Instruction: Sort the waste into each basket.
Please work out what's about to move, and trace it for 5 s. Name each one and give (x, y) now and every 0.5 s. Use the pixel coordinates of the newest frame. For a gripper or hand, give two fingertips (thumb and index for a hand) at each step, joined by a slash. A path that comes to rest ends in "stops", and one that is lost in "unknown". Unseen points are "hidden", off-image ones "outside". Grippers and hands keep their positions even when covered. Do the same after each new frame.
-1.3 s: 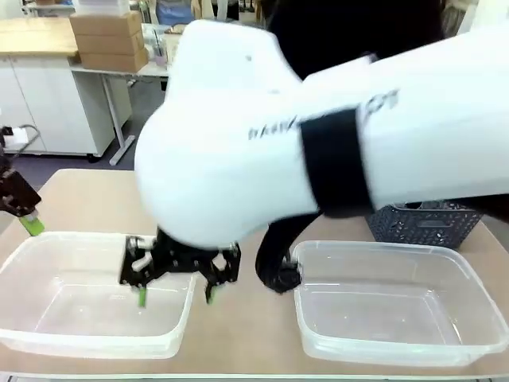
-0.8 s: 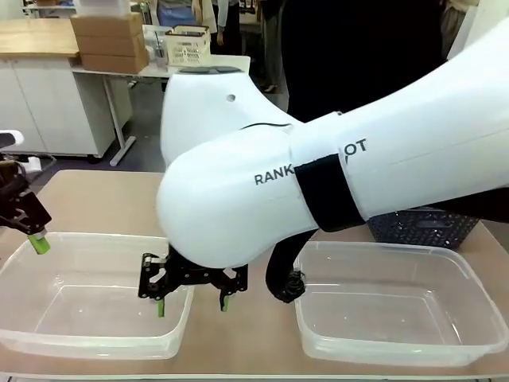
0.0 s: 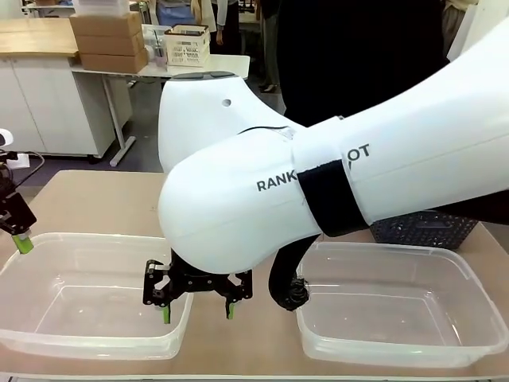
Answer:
clear plastic tub: (89, 294) (89, 293) (88, 292) (88, 291) (87, 290) (90, 283) (117, 261) (138, 248) (156, 238) (186, 224) (217, 213)
crushed red can: hidden hidden hidden hidden hidden hidden (404, 198) (394, 187) (394, 177) (403, 183) (410, 198)
crushed black and green can: hidden hidden hidden hidden hidden hidden hidden (406, 190) (414, 192) (423, 193) (425, 191)
crushed red can: hidden hidden hidden hidden hidden hidden hidden (402, 167) (408, 168) (415, 169) hidden
hand on the left: outside outside outside outside outside outside (404, 177)/(416, 189) (395, 168)/(402, 178) (394, 161)/(399, 170) (402, 165)/(410, 175) (406, 175)/(416, 187)
hand on the right: outside outside outside outside outside outside (398, 162)/(414, 183) (395, 155)/(412, 178) (401, 155)/(424, 177) (408, 160)/(435, 178) (406, 160)/(430, 178)
robot's left gripper: (27, 253)/outside (16, 255)/outside (12, 268)/outside (15, 274)/outside (13, 278)/(2, 278) (16, 274)/(13, 275) (26, 253)/(22, 253) (64, 241)/(61, 242) (57, 242)/(54, 242) (113, 208)/(109, 209) (122, 210)/(119, 211)
robot's right gripper: (224, 317)/(166, 320) (229, 306)/(177, 296) (219, 318)/(171, 309) (212, 320)/(180, 315) (190, 315)/(182, 314) (188, 313)/(186, 312) (219, 275)/(216, 275) (264, 247)/(261, 247) (256, 252)/(253, 252) (303, 225)/(301, 226) (316, 220)/(313, 221)

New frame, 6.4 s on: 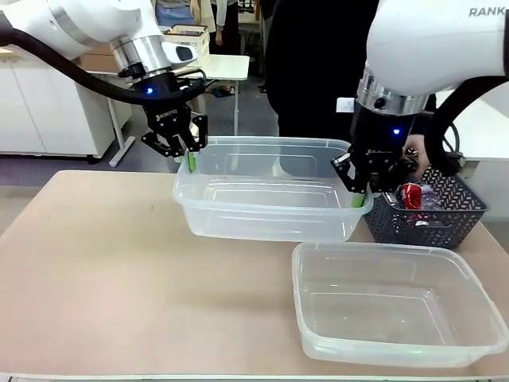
crushed red can: hidden hidden (254, 162) (243, 173) (227, 188) (224, 190) (223, 192) (223, 194) stops
crushed black and green can: (414, 168) (413, 169) hidden hidden hidden (271, 189) (270, 189) (267, 189) stops
crushed red can: (412, 203) (412, 203) (412, 203) (412, 203) (413, 201) (418, 192) (395, 190) (354, 192) (313, 193) (299, 199) (297, 199)
hand on the left: (386, 167)/(391, 178) (364, 131)/(368, 144) (305, 148)/(291, 157) (307, 131)/(296, 143) (357, 96)/(360, 113) (318, 107)/(312, 120) (301, 116)/(290, 127) (297, 123)/(285, 134) (293, 131)/(280, 141) (265, 135)/(253, 144) (210, 107)/(225, 151)
hand on the right: (406, 154)/(415, 175) (409, 160)/(423, 179) (402, 165)/(412, 183) outside outside (410, 170)/(429, 185) (409, 161)/(425, 174) (407, 145)/(418, 156) (406, 130)/(412, 138) outside (338, 112)/(321, 157)

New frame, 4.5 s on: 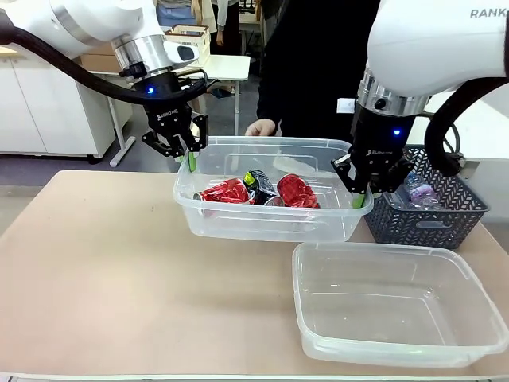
clear plastic tub: (272, 189) (272, 189) (276, 162) (274, 155) (275, 155) (276, 155) (277, 154) (276, 155) (276, 157) stops
crushed red can: (223, 197) (223, 197) (231, 179) (231, 169) (231, 171) (231, 172) (231, 173) stops
crushed black and green can: (263, 190) (263, 190) (268, 165) (264, 158) stops
crushed red can: (299, 199) (297, 199) (300, 178) (294, 171) stops
hand on the left: (265, 135)/(253, 144) (210, 107)/(225, 151) (204, 103)/(228, 148) (209, 107)/(231, 147) (208, 108)/(231, 148) (207, 108)/(231, 148) (207, 108)/(231, 148) (207, 108)/(231, 148) (207, 111)/(231, 150) stops
hand on the right: outside (338, 112)/(321, 157) (336, 108)/(320, 152) (332, 112)/(310, 151) stops
robot's left gripper: (195, 172)/(192, 173) (195, 172)/(192, 173) (207, 153)/(204, 154) (212, 139)/(209, 140) (209, 143)/(207, 144) (210, 143)/(207, 144) (210, 143)/(207, 144) (211, 142)/(205, 144) (223, 133)/(193, 147) (222, 133)/(191, 146) (213, 129)/(178, 143)
robot's right gripper: (360, 209)/(357, 209) (360, 209)/(357, 209) (356, 183)/(353, 184) (344, 172)/(342, 172) (346, 170)/(344, 170) (347, 169)/(345, 170) (347, 169)/(345, 169) (356, 167)/(337, 169) (357, 167)/(335, 170) (362, 154)/(325, 157) (361, 151)/(324, 151)

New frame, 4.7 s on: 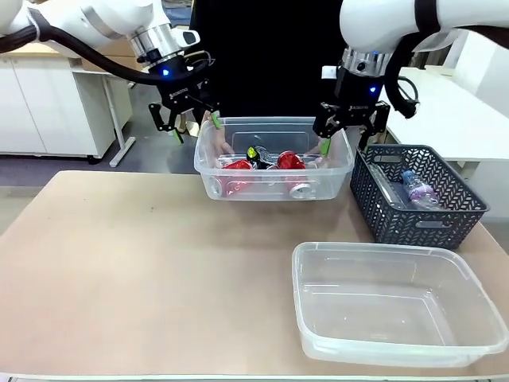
clear plastic tub: (274, 159) (273, 158) (270, 158) (249, 146) (227, 135) hidden (77, 189) stops
crushed red can: (231, 177) (230, 176) (227, 177) (210, 163) (193, 150) hidden (75, 199) (76, 200) hidden hidden (78, 200)
crushed black and green can: (263, 162) (262, 161) (260, 162) (243, 150) (226, 139) hidden hidden hidden hidden hidden hidden
crushed red can: (293, 174) (293, 173) (290, 173) (270, 161) (250, 149) hidden hidden hidden (90, 177) hidden hidden
hand on the left: (208, 114)/(232, 153) (206, 114)/(231, 152) (204, 113)/(229, 152) (187, 105)/(197, 141) (169, 97)/(165, 130) outside outside outside outside outside (423, 201)/(443, 208)
hand on the right: (332, 116)/(309, 154) (331, 115)/(307, 153) (328, 115)/(305, 153) (311, 109)/(298, 148) (293, 103)/(290, 143) (207, 104)/(209, 136) (254, 141)/(246, 154) (311, 169)/(309, 177) outside (328, 132)/(332, 144) (376, 148)/(384, 165)
robot's left gripper: (219, 129)/(185, 144) (215, 131)/(180, 145) (217, 129)/(182, 142) (157, 126)/(114, 133) (130, 161)/(88, 166) (171, 225)/(122, 229) (271, 336)/(208, 337) (260, 323)/(198, 325) (349, 342)/(287, 347) (345, 339)/(286, 344) (337, 326)/(282, 329)
robot's right gripper: (361, 151)/(325, 153) (360, 152)/(324, 152) (360, 152)/(323, 152) (443, 144)/(395, 134) (479, 165)/(426, 153) outside/(473, 223) outside outside outside/(499, 271) outside/(495, 284) outside/(468, 317)

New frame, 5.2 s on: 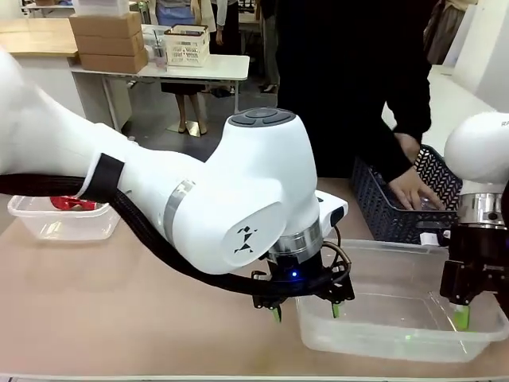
clear plastic tub: (398, 299) (395, 300) (391, 300) (391, 300) (391, 300) (391, 300) (391, 299) (387, 296) (341, 259) (274, 215) (268, 207)
plastic bottle with blue cap: (422, 197) (421, 198) (419, 199) (416, 198) (417, 198) (420, 198) hidden (390, 182) (399, 191) (411, 193) (402, 193)
hand on the left: (423, 201)/(443, 208) (422, 194)/(438, 204) (420, 188)/(432, 200) (406, 180)/(410, 195) (406, 178)/(408, 195) (416, 181)/(422, 198) outside (395, 163)/(379, 187) (401, 174)/(391, 190) (411, 175)/(417, 194) (399, 174)/(393, 184)
hand on the right: (395, 154)/(404, 173) (398, 155)/(414, 177) (401, 155)/(424, 181) (407, 169)/(422, 193) (409, 173)/(424, 197) (408, 168)/(429, 196) outside (400, 166)/(402, 193) (407, 178)/(415, 199) (419, 171)/(431, 185) (421, 177)/(441, 193)
robot's left gripper: (335, 316)/(282, 319) (335, 317)/(283, 316) (333, 309)/(282, 305) (324, 294)/(277, 288) (318, 296)/(281, 291) (310, 297)/(290, 294) (297, 296)/(294, 296) (287, 294)/(285, 294) (228, 256)/(226, 256) (166, 227)/(163, 228) (183, 214)/(181, 215)
robot's right gripper: outside/(464, 332) (506, 322)/(459, 312) (500, 297)/(452, 286) (501, 298)/(448, 288) (488, 303)/(467, 300) (479, 299)/(475, 299) (481, 299)/(476, 298) (480, 295)/(475, 295) (447, 254)/(442, 254) (373, 201)/(368, 202) (359, 191)/(355, 190)

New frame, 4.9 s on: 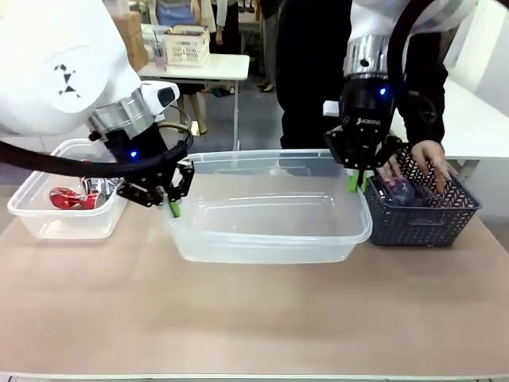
plastic bottle with blue cap: (401, 193) (408, 197) (416, 196) (407, 192) (395, 136) (289, 80) (258, 145) (227, 209) (224, 210) stops
clear plastic cup: (400, 199) (396, 194) (398, 162) (241, 114) (226, 210) (220, 220) stops
shallow clear plastic tray: (380, 191) (380, 191) (380, 191) (380, 191) (380, 191) (380, 191) (355, 152) (329, 112) (305, 153) (282, 195) (277, 203)
hand on the left: (399, 174)/(394, 184) (396, 174)/(390, 187) (393, 150)/(387, 166) (256, 120)/(222, 123) (255, 128)/(244, 142) (292, 64)/(294, 86) (304, 74)/(305, 109) (317, 84)/(315, 133) (296, 97)/(290, 130) (275, 110)/(266, 126) (236, 123)/(230, 140)
hand on the right: (424, 171)/(441, 191) (410, 199)/(437, 203) (407, 139)/(405, 166) (391, 177)/(417, 187) (387, 127)/(395, 142) outside outside (330, 91)/(341, 114) (326, 106)/(330, 126) (321, 120)/(319, 138) (309, 122)/(305, 137)

